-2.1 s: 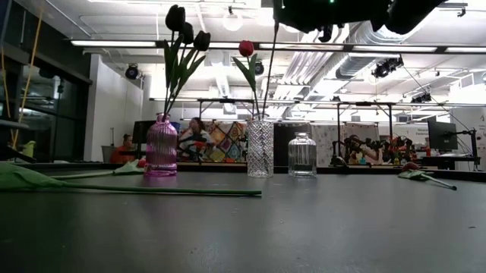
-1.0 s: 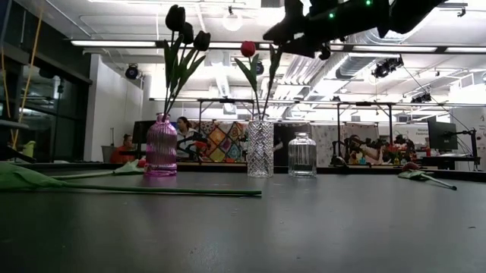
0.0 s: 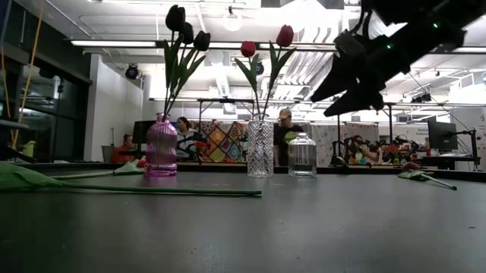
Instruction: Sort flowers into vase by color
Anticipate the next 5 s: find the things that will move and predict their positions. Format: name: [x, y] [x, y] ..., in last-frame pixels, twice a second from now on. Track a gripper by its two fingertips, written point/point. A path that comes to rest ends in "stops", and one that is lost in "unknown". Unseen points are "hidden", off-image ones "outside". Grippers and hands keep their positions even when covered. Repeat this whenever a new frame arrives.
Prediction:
red tulip: [121, 170] [121, 170] [121, 170] [121, 170] [121, 170] [121, 170] [119, 170] [95, 165] [117, 122] [139, 68] [131, 18]
left gripper: outside [137, 71]/[155, 66] [115, 138]/[127, 136] [114, 173]/[122, 170] [117, 178]/[123, 174] [116, 178]/[122, 175] [114, 178]/[119, 176] [84, 163]/[89, 162] [104, 124]/[109, 122] [128, 71]/[133, 69] [143, 32]/[147, 30]
right gripper: [310, 100]/[323, 114] [308, 105]/[320, 122] [305, 115]/[319, 130] stops

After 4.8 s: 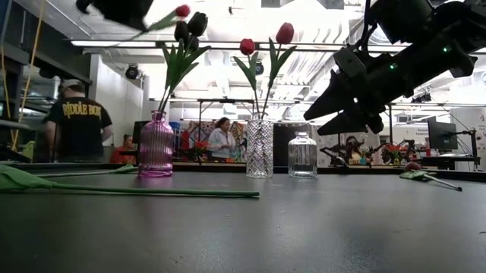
red tulip: [150, 30] [109, 4] [144, 9] [178, 15] [180, 16] [190, 19] [198, 21] [201, 20] [225, 15] [240, 18] [256, 20]
right gripper: [304, 118]/[317, 133] [304, 117]/[317, 133] outside outside outside outside outside outside outside outside [256, 2]/[263, 6]

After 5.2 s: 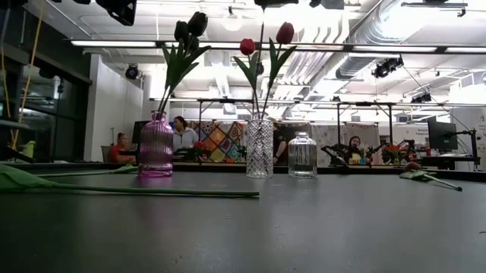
red tulip with large bloom: [275, 77] [271, 81] [267, 85] [263, 88] stops
red tulip: [263, 21] [261, 38] [259, 54] [256, 72] [255, 77] stops
mauve tulip: [424, 176] [424, 176] [424, 176] [424, 176] [424, 176] [424, 176] [424, 176] [424, 176] [422, 176] [419, 176] [395, 155]
diamond-patterned clear glass vase: [260, 149] [258, 149] [255, 149] [250, 149] stops
right gripper: [256, 2]/[263, 6] [254, 19]/[260, 22] [251, 35]/[257, 38] [247, 39]/[265, 45] [244, 24]/[266, 33] [279, 8]/[295, 17] [331, 66]/[348, 72] [385, 143]/[406, 145] [407, 176]/[428, 176] [408, 180]/[426, 180] [388, 158]/[398, 158]

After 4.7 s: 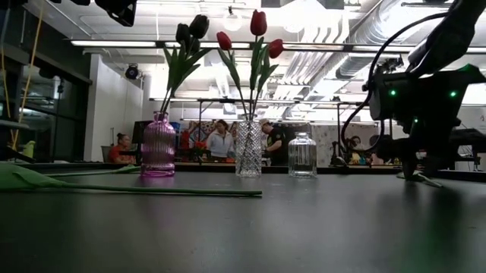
mauve tulip: [418, 176] [380, 141] [328, 91] [332, 47] [312, 60] [293, 73] [291, 79] [289, 87] [286, 99] stops
right gripper: [409, 180]/[424, 180] [375, 143]/[380, 143] [311, 88]/[316, 90] [326, 33]/[328, 36] [305, 45]/[308, 49] [285, 58]/[287, 61] [281, 65]/[283, 68] [278, 72]/[286, 76] [284, 66]/[297, 70] [289, 58]/[298, 68] [236, 79]/[240, 93]

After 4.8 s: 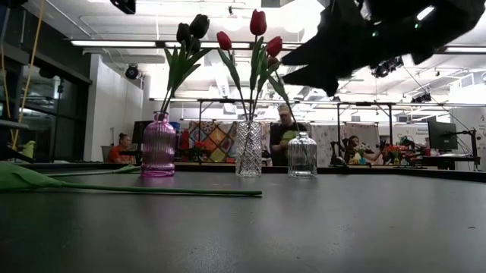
mauve tulip: [76, 185] [76, 185] [76, 185] [76, 185] [76, 185] [76, 185] [76, 185] [125, 161] [252, 158] [342, 91] [342, 22]
right gripper: [280, 61]/[282, 79] [168, 107]/[178, 115] [72, 150]/[89, 150] [44, 177]/[66, 176] [38, 185]/[61, 180] [30, 189]/[51, 184] [42, 188]/[51, 185] [109, 164]/[116, 162] [241, 161]/[248, 159] [324, 86]/[328, 88] outside

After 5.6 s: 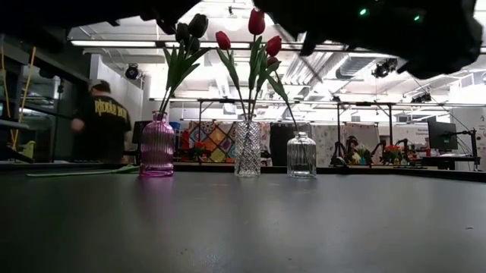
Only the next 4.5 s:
mauve tulip: [262, 14] [256, 22] [247, 24] [232, 24] [228, 39] [238, 64] [231, 59] [227, 58] [227, 58] [289, 54]
left gripper: outside outside outside outside [224, 13]/[229, 14] [237, 28]/[240, 31] [233, 20]/[236, 23] [232, 16]/[234, 22] outside outside
right gripper: outside outside [219, 0]/[226, 0] [220, 2]/[227, 5] [220, 20]/[226, 25] [217, 45]/[222, 49] [209, 35]/[217, 42] [208, 34]/[214, 38] [209, 32]/[213, 36] [274, 35]/[277, 38]

